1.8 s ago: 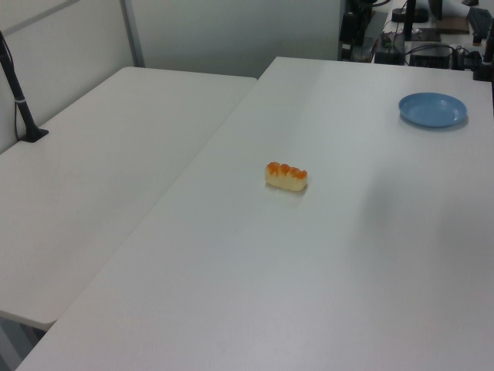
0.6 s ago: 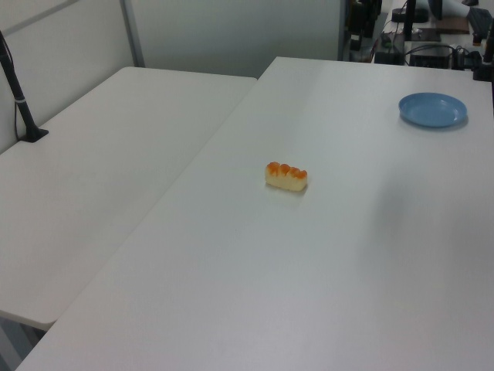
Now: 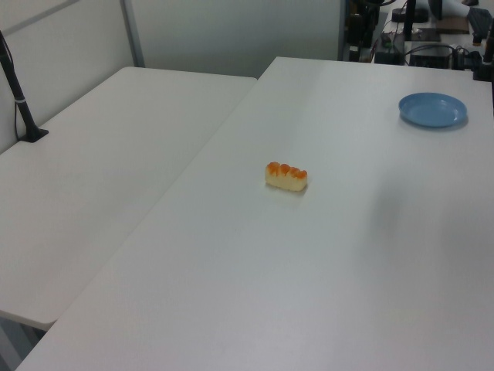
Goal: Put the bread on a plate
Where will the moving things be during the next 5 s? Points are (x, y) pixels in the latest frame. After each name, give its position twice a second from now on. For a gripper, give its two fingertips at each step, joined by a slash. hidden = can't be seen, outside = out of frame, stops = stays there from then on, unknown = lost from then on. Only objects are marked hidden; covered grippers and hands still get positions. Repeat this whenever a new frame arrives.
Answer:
bread roll with orange top: (286, 176) (286, 176) (286, 176) (286, 176) (286, 176) (286, 176) (286, 176) (285, 178) (285, 167) (296, 123) (342, 65)
gripper: (365, 48)/(353, 62) (361, 57)/(350, 71) (349, 79)/(339, 93) (324, 112)/(313, 128) (306, 144)/(293, 163) (299, 155)/(285, 174) (300, 163)/(285, 181) (300, 171)/(286, 189) (296, 175)/(286, 188) (304, 127)/(292, 137) (357, 61)/(347, 71)

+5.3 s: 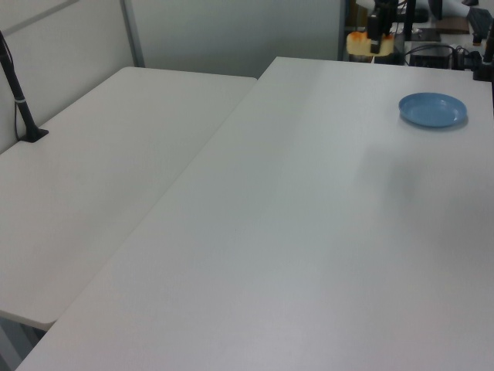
bread roll with orange top: (370, 44) (412, 49) (420, 69) (431, 81) (430, 95) (430, 103) stops
gripper: (384, 44)/(375, 54) (425, 46)/(421, 55) (432, 68)/(428, 77) (443, 78)/(440, 87) (441, 93)/(438, 102) (440, 90)/(435, 104) (438, 76)/(432, 88) (394, 42)/(375, 48) (360, 35)/(342, 45) (356, 43)/(345, 59) (358, 44)/(348, 60)

